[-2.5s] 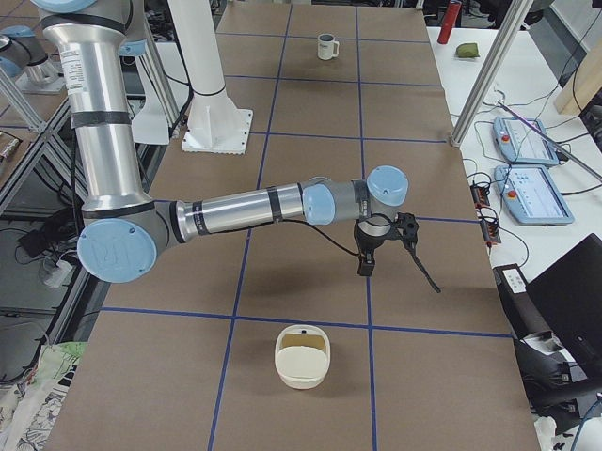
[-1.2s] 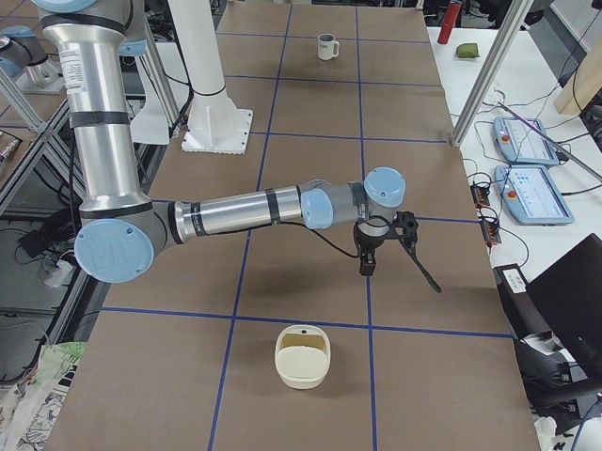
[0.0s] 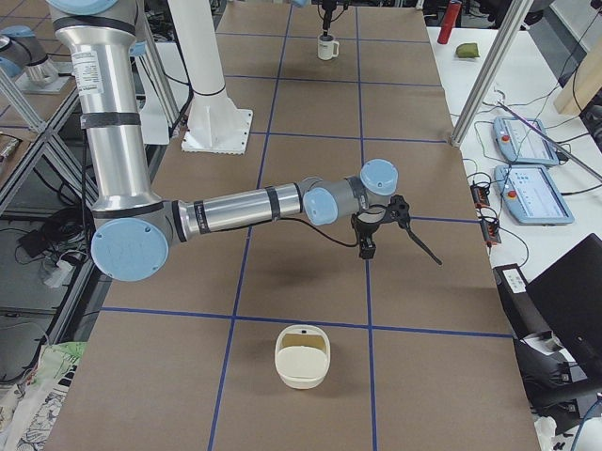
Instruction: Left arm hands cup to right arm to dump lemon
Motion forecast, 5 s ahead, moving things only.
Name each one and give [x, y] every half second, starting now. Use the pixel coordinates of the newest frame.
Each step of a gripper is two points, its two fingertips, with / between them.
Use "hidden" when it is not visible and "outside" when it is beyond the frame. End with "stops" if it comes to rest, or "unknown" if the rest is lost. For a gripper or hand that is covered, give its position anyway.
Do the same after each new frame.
white mug: [327, 47] [328, 47] [328, 48] [337, 52] [349, 58] [350, 68] [349, 79] [348, 87] [347, 90] [345, 93] [341, 94]
robot's left gripper: [324, 34]/[321, 42] [324, 38]/[322, 44] [324, 44]/[323, 45] [330, 45]/[330, 45] [342, 52]/[342, 52] [344, 64]/[344, 64] [339, 73]/[339, 73] [345, 80]/[345, 81] [344, 82]/[345, 82] [336, 85]/[337, 85] [333, 84]/[334, 85]
robot's right gripper: [356, 229]/[362, 255] [355, 230]/[362, 256] [357, 226]/[364, 253] [362, 204]/[366, 230] [365, 164]/[364, 189] [360, 130]/[358, 154] [342, 116]/[346, 138] [326, 112]/[333, 129] [320, 103]/[327, 119] [320, 94]/[325, 110] [321, 93]/[326, 109]

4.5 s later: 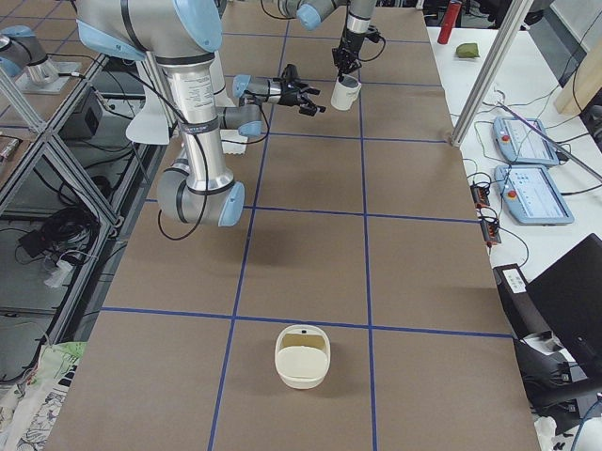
white mug: [345, 93] [341, 94] [336, 96] [331, 97] [329, 97] [328, 97] [327, 96] [327, 94] [328, 93] [336, 100] [345, 122]
robot's left gripper: [336, 85]/[337, 85] [333, 84]/[334, 85] [327, 88]/[327, 88] [322, 88]/[323, 89] [319, 89]/[320, 89] [318, 88]/[319, 89] [318, 89]/[318, 89] [314, 84]/[322, 90] [323, 61]/[340, 70] [333, 51]/[352, 59] [336, 52]/[354, 60]
robot's right gripper: [320, 94]/[325, 110] [321, 93]/[326, 109] [322, 93]/[327, 108] [322, 95]/[327, 109] [322, 95]/[327, 109] [322, 95]/[327, 110] [323, 96]/[327, 110] [323, 95]/[327, 108] [323, 92]/[328, 106] [332, 97]/[336, 112] [342, 119]/[346, 138]

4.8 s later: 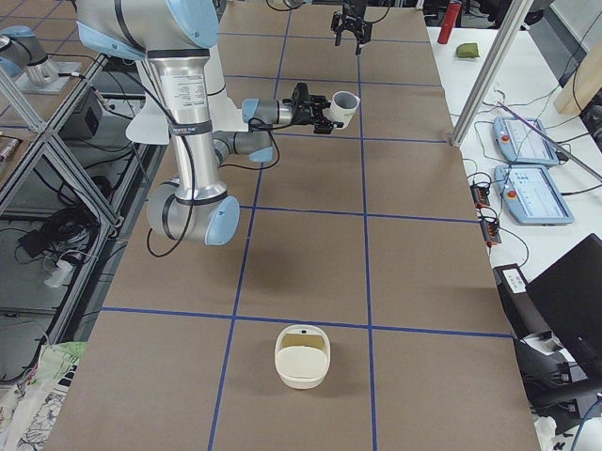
white mug: [343, 109] [348, 140] [357, 168] [367, 195] [369, 226] [334, 271] [319, 292] [308, 306] stops
yellow lemon slice: hidden hidden hidden hidden [364, 228] [330, 273] hidden hidden hidden hidden [308, 334]
robot's left gripper: [335, 51]/[353, 59] [337, 54]/[355, 62] [338, 57]/[355, 66] [343, 60]/[359, 68] [349, 60]/[365, 69] [351, 59]/[367, 67] [353, 57]/[368, 66] [353, 57]/[369, 66] [355, 56]/[371, 65] [358, 53]/[373, 61] [360, 49]/[375, 57]
robot's right gripper: [339, 108]/[343, 125] [345, 137]/[349, 157] [353, 161]/[355, 183] [370, 179]/[372, 204] [367, 212]/[364, 241] [335, 249]/[327, 278] [313, 284]/[304, 308] [312, 293]/[300, 308] [318, 298]/[305, 305] [322, 300]/[308, 301] [319, 299]/[306, 295]

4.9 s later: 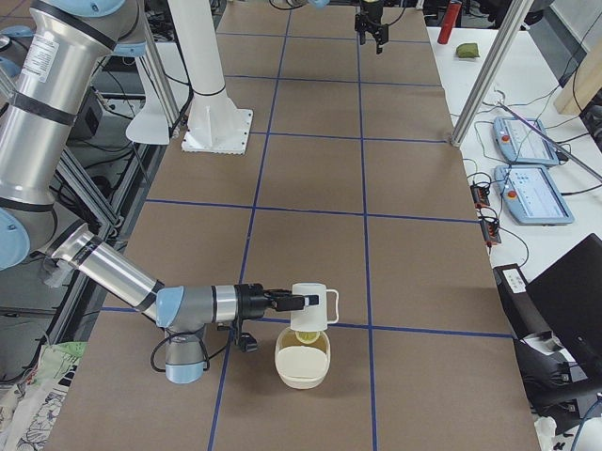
white mug: [310, 307] [313, 302] [315, 297] [318, 291] [360, 256] [399, 220] [388, 181] [378, 143] [367, 115] [357, 107] [351, 101]
robot's left gripper: [359, 49]/[374, 57] [361, 47]/[377, 55] [362, 47]/[377, 55] [362, 47]/[377, 55] [363, 47]/[377, 55] [364, 50]/[378, 58] [363, 54]/[377, 63] [358, 63]/[372, 73] [348, 74]/[360, 85] [342, 79]/[353, 91] [341, 83]/[351, 95]
robot's right gripper: [319, 299]/[306, 295] [317, 301]/[304, 293] [315, 300]/[302, 289] [328, 283]/[313, 278] [363, 250]/[346, 258] [402, 200]/[389, 223] [405, 164]/[401, 188] [379, 131]/[380, 150] [361, 113]/[363, 127] [349, 107]/[351, 120] [348, 99]/[349, 113]

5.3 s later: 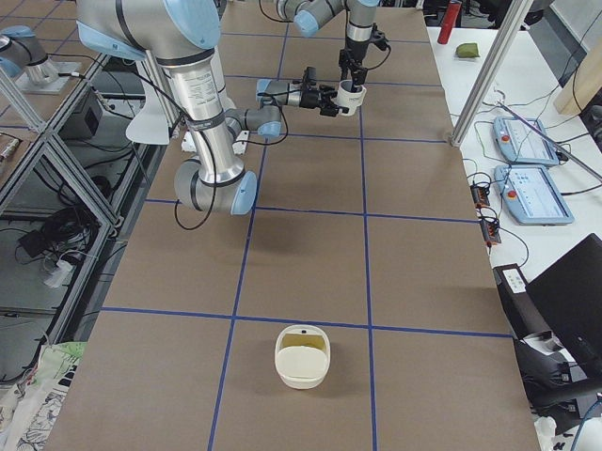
white mug: [350, 98] [350, 98] [350, 98] [349, 98] [348, 98] [349, 96] [352, 93] [351, 75] [350, 58] [345, 54] [339, 49]
robot's left gripper: [341, 85]/[350, 95] [339, 83]/[347, 93] [338, 85]/[345, 92] [339, 88]/[342, 92] [338, 89]/[339, 90] [338, 89]/[339, 89] [344, 83]/[345, 84] [353, 64]/[353, 64] [343, 49]/[343, 50] [341, 40]/[341, 41] [333, 34]/[333, 35]
robot's right gripper: [347, 98]/[349, 111] [347, 99]/[349, 112] [347, 98]/[349, 111] [347, 98]/[349, 111] [346, 97]/[348, 112] [343, 98]/[346, 113] [338, 102]/[340, 116] [335, 106]/[338, 122] [343, 116]/[346, 132] [363, 142]/[368, 158] [379, 172]/[386, 191]

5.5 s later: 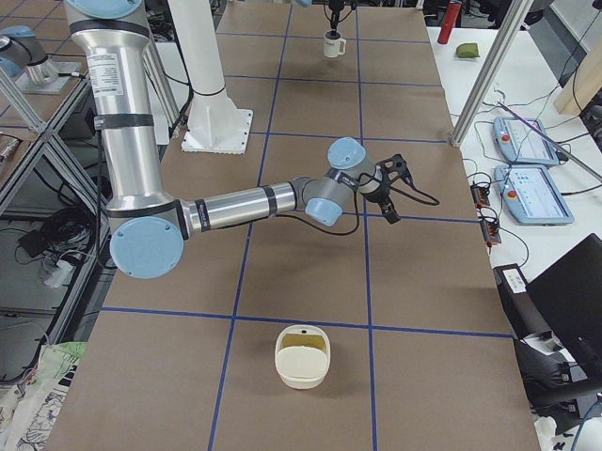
robot's left gripper: [329, 40]/[329, 41] [324, 44]/[323, 45] [323, 42]/[322, 45] [333, 24]/[331, 30] [339, 10]/[337, 17] [340, 5]/[341, 12] [338, 3]/[339, 10] outside/[336, 7] stops
robot's right gripper: [387, 196]/[397, 219] [387, 203]/[399, 228] [386, 203]/[398, 228] [377, 203]/[386, 229] [352, 238]/[364, 265] [324, 248]/[333, 277] [319, 260]/[326, 290] [327, 248]/[333, 279] [332, 249]/[338, 280] [327, 258]/[333, 289] [327, 259]/[333, 290]

